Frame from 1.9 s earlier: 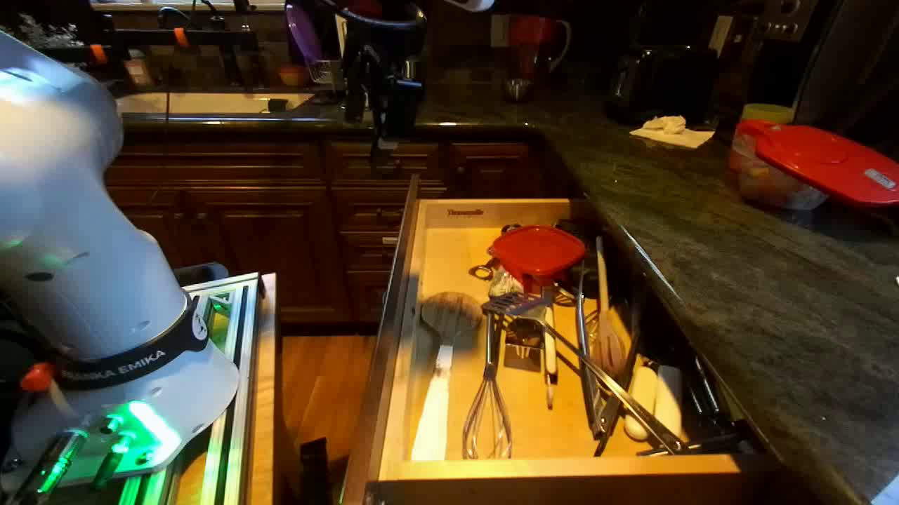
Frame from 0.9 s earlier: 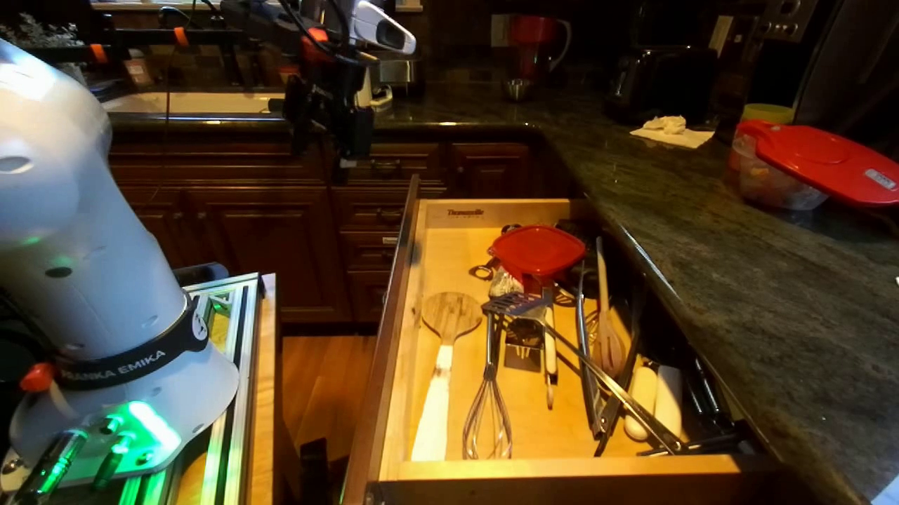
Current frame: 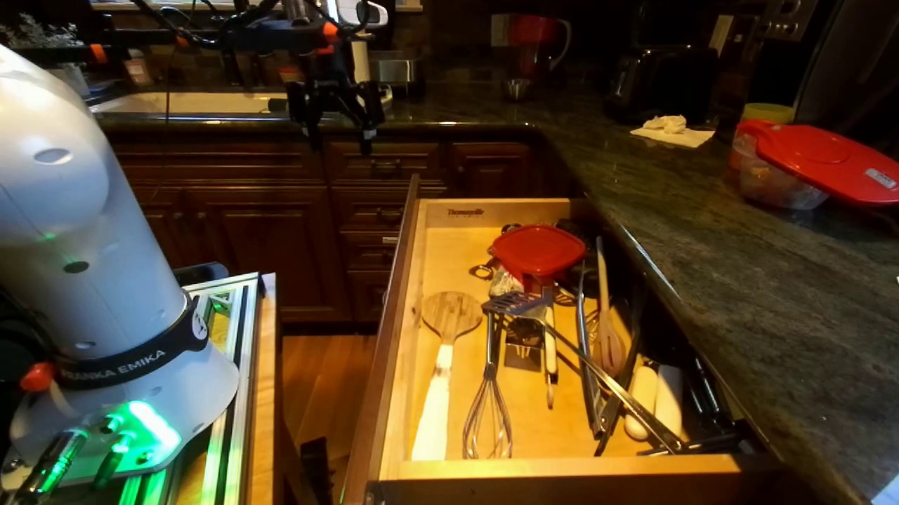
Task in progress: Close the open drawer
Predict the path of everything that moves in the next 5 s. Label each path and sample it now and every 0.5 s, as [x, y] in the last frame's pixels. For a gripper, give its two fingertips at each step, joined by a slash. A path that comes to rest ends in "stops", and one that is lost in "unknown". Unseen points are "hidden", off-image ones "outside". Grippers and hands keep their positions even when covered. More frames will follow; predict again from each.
wooden utensil drawer: [523, 323] [523, 323] [523, 323] [523, 323] [524, 323] [539, 323] [573, 323] [601, 323] [622, 323] [640, 323] [659, 323]
gripper: [367, 154]/[321, 151] [398, 167]/[351, 173] [414, 187]/[370, 197] [427, 198]/[383, 209] [442, 200]/[400, 214] [456, 199]/[417, 216] [472, 193]/[434, 212] [480, 185]/[443, 208] [507, 170]/[473, 199] [516, 188]/[481, 214] [532, 185]/[500, 214]

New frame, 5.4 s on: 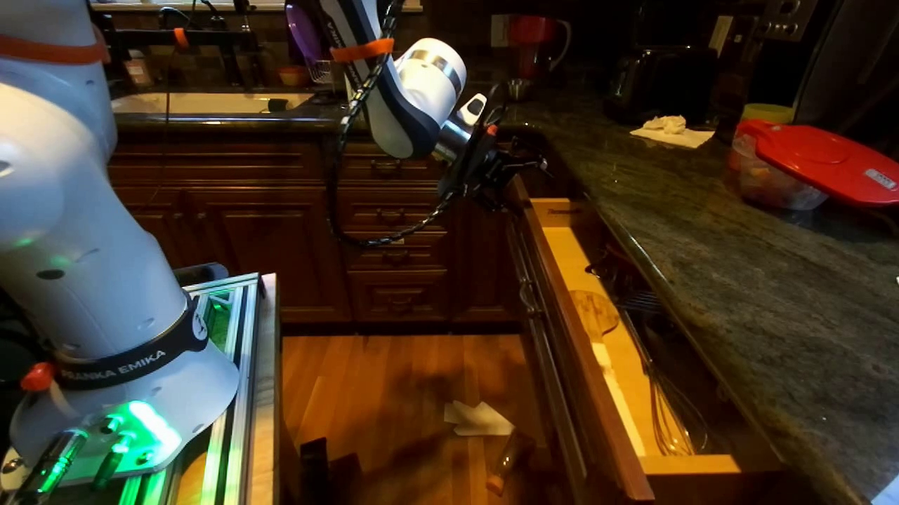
wooden utensil drawer: [674, 323] [706, 323] [726, 323] [733, 323] [733, 323] [733, 323] [733, 323] [733, 323] [733, 323] [737, 323] [754, 323]
gripper: [550, 176]/[521, 209] [563, 171]/[536, 206] [573, 159]/[548, 195] [568, 138]/[541, 173] [550, 132]/[513, 156] [551, 176]/[506, 181] [550, 176]/[506, 179] [572, 216]/[530, 203] [592, 259]/[554, 238] [605, 286]/[570, 262] [620, 293]/[591, 265]

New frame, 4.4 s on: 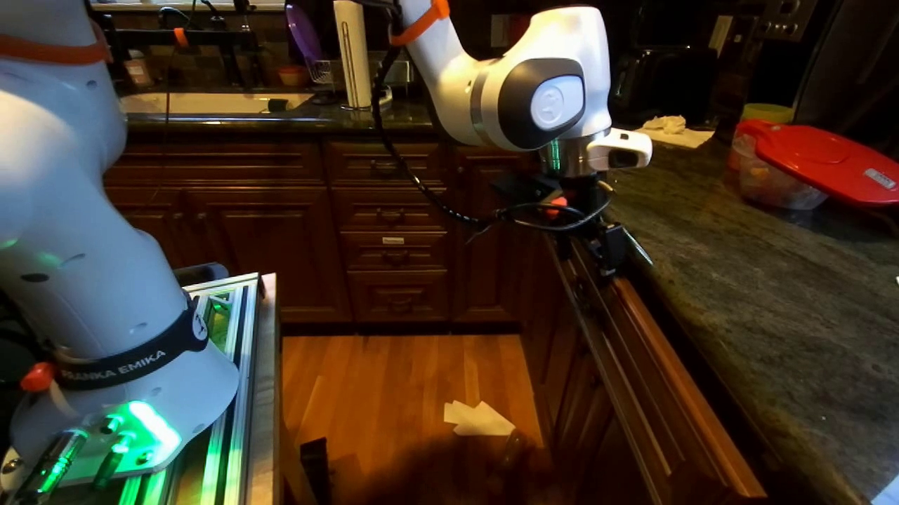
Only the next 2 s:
wooden utensil drawer: [733, 323] [751, 323] [766, 323] stops
gripper: [601, 283]/[565, 259] [615, 293]/[585, 266] [632, 297]/[605, 268] [641, 286]/[601, 269] [594, 233]/[547, 223]

